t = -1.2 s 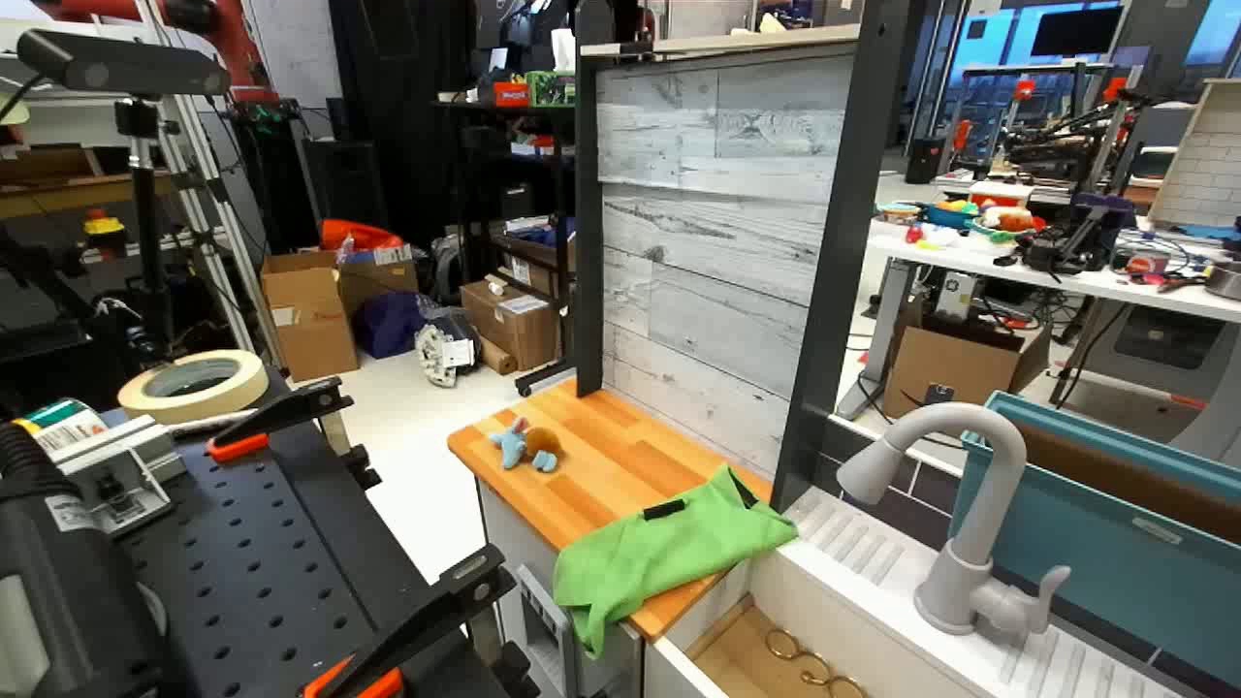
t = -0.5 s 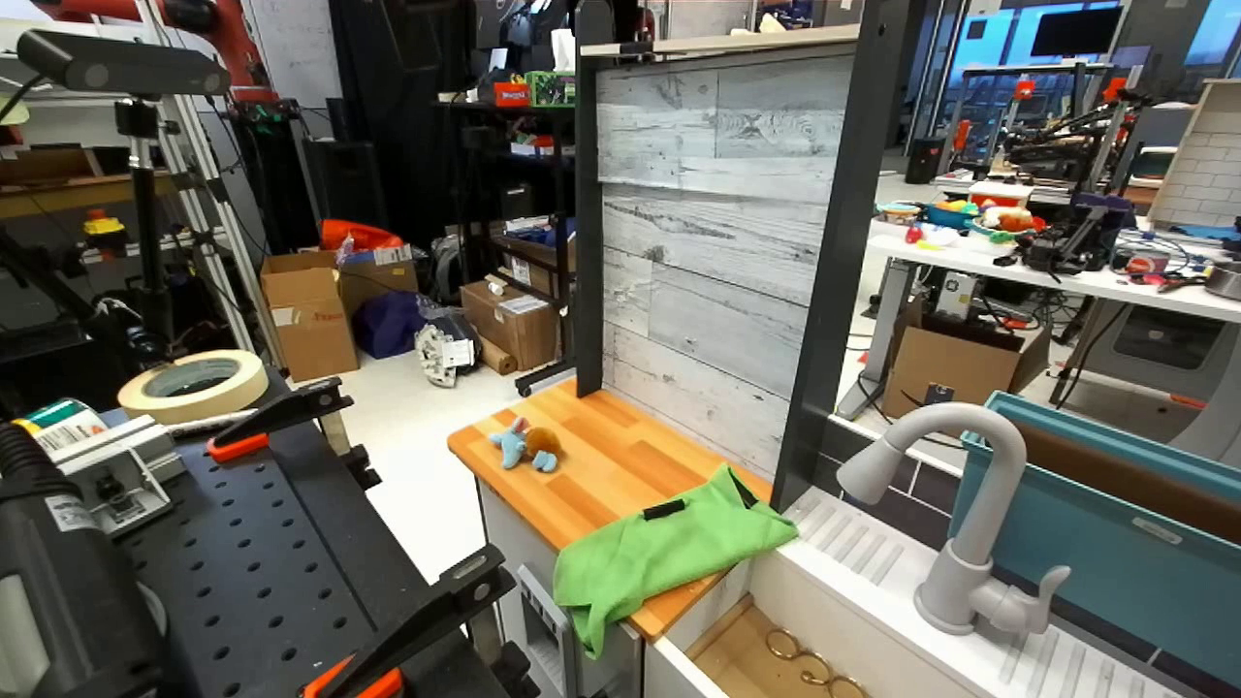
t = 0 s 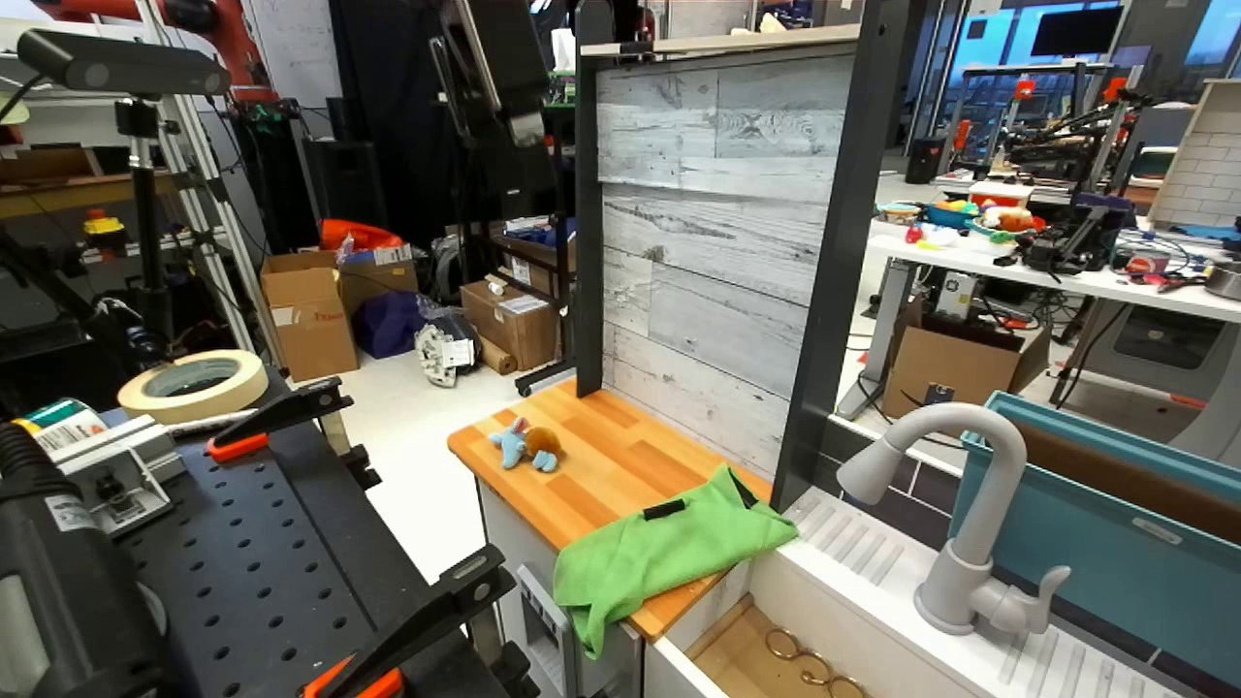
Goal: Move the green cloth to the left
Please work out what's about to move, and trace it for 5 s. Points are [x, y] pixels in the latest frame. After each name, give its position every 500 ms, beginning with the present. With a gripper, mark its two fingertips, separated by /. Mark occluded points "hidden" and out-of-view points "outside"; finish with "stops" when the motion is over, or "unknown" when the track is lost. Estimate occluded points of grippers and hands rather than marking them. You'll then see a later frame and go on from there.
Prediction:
green cloth: [663, 551] [663, 551] [663, 551] [663, 551] [663, 551] [663, 551] [666, 553] [671, 557] [672, 540] [671, 505] [669, 471]
gripper: [542, 188]/[512, 189] [591, 352]/[557, 318] [598, 355]/[563, 322] [603, 433]/[566, 397] [643, 538]/[599, 489] [667, 607]/[616, 551] [678, 625]/[631, 576] [667, 605]/[651, 590] [665, 547]/[664, 545] [657, 419]/[655, 419] [657, 391]/[655, 390]

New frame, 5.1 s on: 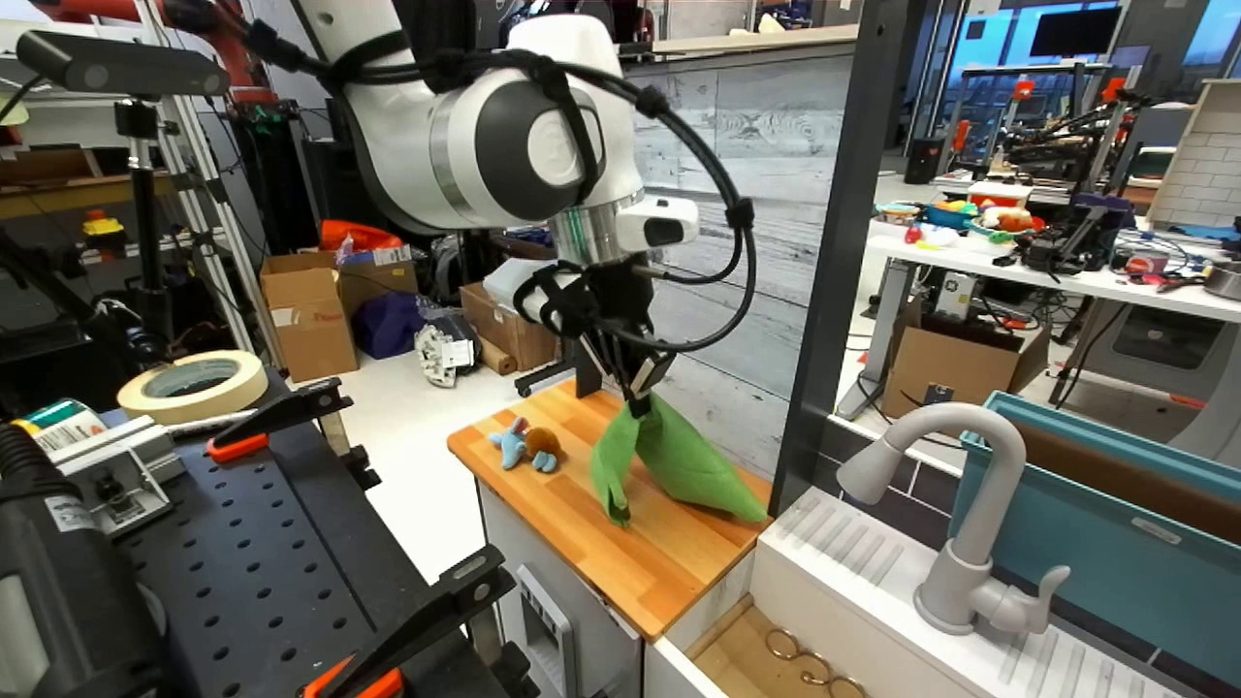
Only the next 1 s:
green cloth: [669, 461] [643, 490] [644, 495]
gripper: [642, 411]/[640, 410] [587, 474]/[586, 473] [595, 486]/[580, 475]

